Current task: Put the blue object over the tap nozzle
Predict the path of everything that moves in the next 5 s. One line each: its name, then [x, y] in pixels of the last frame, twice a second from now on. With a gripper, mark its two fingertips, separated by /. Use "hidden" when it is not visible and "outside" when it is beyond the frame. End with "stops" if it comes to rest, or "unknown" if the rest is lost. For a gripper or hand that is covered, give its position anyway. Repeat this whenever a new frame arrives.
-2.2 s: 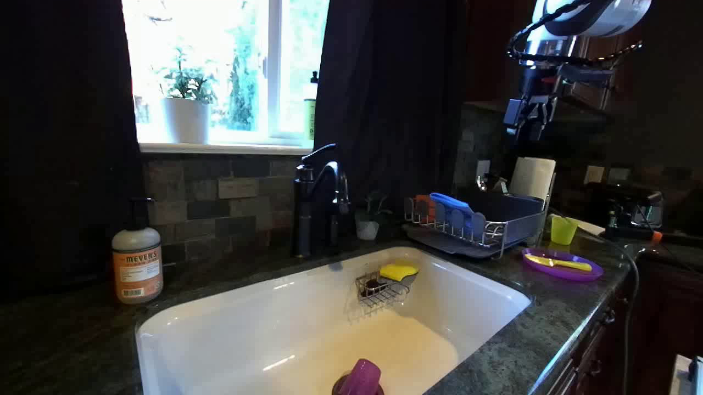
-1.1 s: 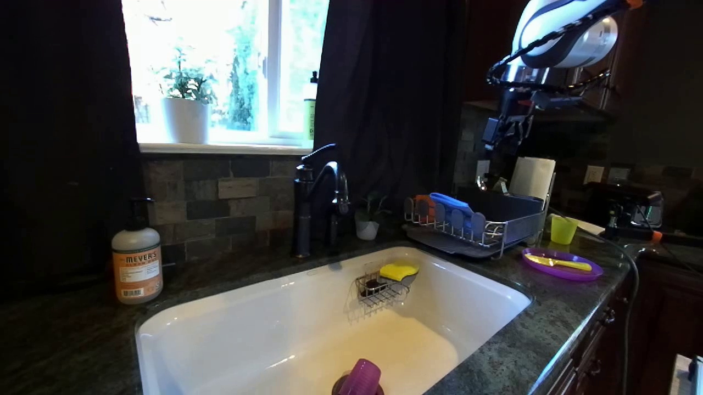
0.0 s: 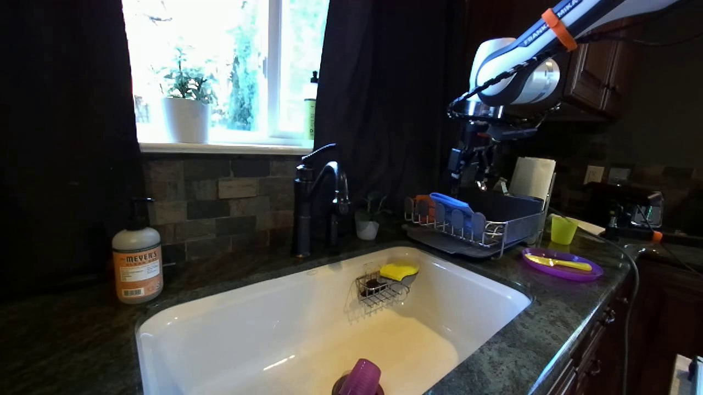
blue striped cloth: [454, 210] [454, 210] [454, 210] [454, 210] [454, 210] [454, 210] [454, 210] [454, 210] [456, 210] [454, 204] [438, 191]
black robot gripper: [455, 185]/[483, 187] [454, 192]/[482, 193] [455, 195]/[483, 195] [455, 196]/[484, 196] [455, 198]/[484, 198] [456, 198]/[484, 198] [454, 201]/[482, 201] [457, 202]/[476, 202] [461, 203]/[469, 203] [459, 195]/[463, 196] [440, 173]/[445, 174]

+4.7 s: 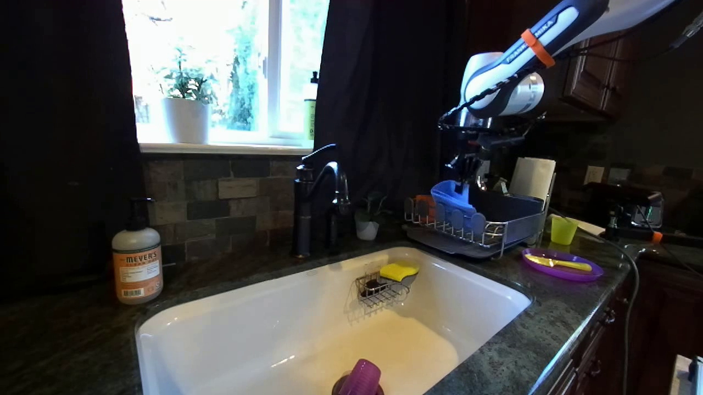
blue striped cloth: [454, 202] [430, 185] [406, 169] [360, 148] [313, 121] [270, 111] [272, 175] [287, 184] [299, 183] [307, 180] [348, 188]
black robot gripper: [457, 192]/[461, 193] [432, 163]/[436, 164] [407, 134]/[411, 136] [364, 103]/[369, 104] [308, 70]/[313, 71] [282, 67]/[286, 69] [272, 78]/[277, 80] [292, 77]/[296, 78] [314, 76]/[318, 77] [333, 76]/[338, 78] [380, 76]/[385, 77]

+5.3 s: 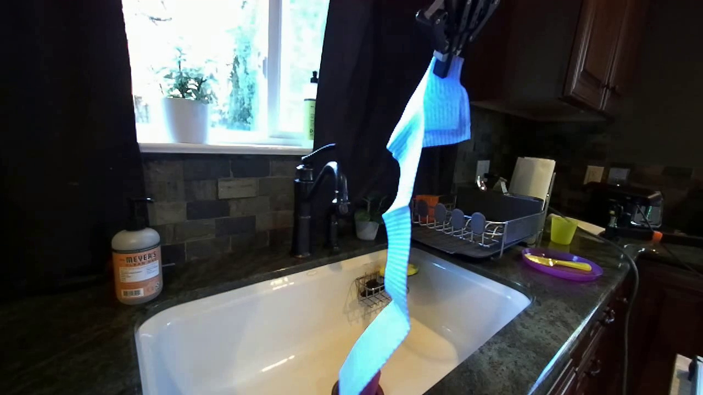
blue striped cloth: [408, 204] [417, 205] [361, 195] [300, 184] [241, 171] [220, 159] [316, 177] [332, 190] [348, 202] [366, 210] [396, 204]
black robot gripper: [438, 75]/[444, 77] [429, 71]/[435, 72] outside outside outside outside [363, 26]/[369, 28] [385, 54]/[390, 56] [407, 83]/[412, 84] [421, 102]/[425, 103] [400, 87]/[405, 88]

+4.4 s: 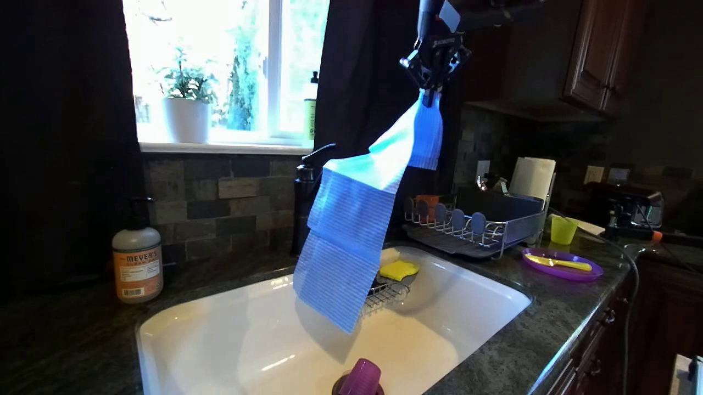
blue striped cloth: [360, 212] [390, 205] [390, 187] [347, 154] [301, 137] [253, 135] [211, 135] [204, 147] [197, 158] [208, 155] [218, 150]
black robot gripper: [425, 105]/[429, 106] [404, 90]/[409, 91] [374, 67]/[379, 68] [330, 33]/[334, 34] [287, 14]/[292, 15] [247, 9]/[251, 10] [212, 4]/[217, 5] [215, 3]/[219, 4] [218, 1]/[222, 2] outside outside

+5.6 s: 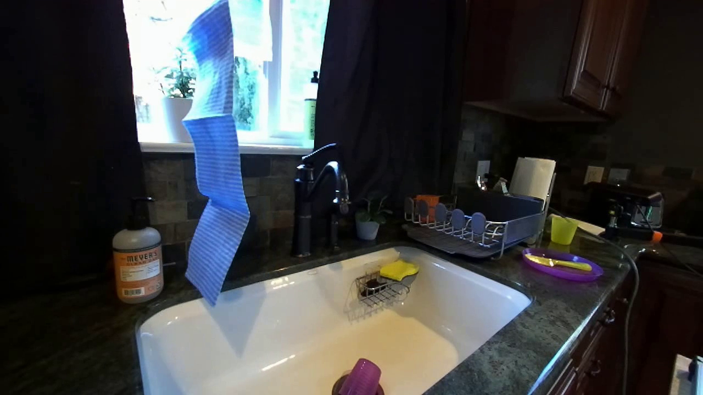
blue striped cloth: [219, 129] [249, 151] [260, 151] [277, 157] [309, 162] [335, 166] [341, 177] [337, 189] [338, 192] [342, 194] [346, 196]
black robot gripper: outside outside outside [292, 16]/[296, 17] [325, 37]/[329, 38] [357, 56]/[361, 57] [378, 78]/[382, 79] [383, 100]/[387, 101] [390, 112]/[394, 113] [397, 132]/[402, 133] [404, 159]/[408, 160]

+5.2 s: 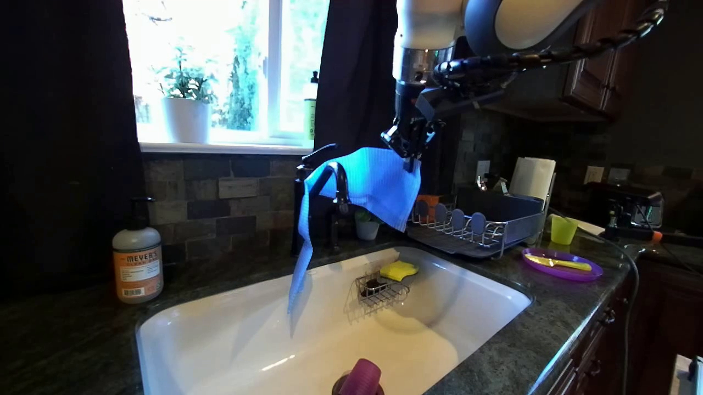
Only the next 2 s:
blue striped cloth: [347, 198] [356, 201] [361, 206] [338, 217] [316, 228]
black robot gripper: [406, 170]/[411, 171] [426, 184]/[431, 185] [442, 192]/[450, 193] [432, 167]/[457, 166] [422, 142]/[465, 139]

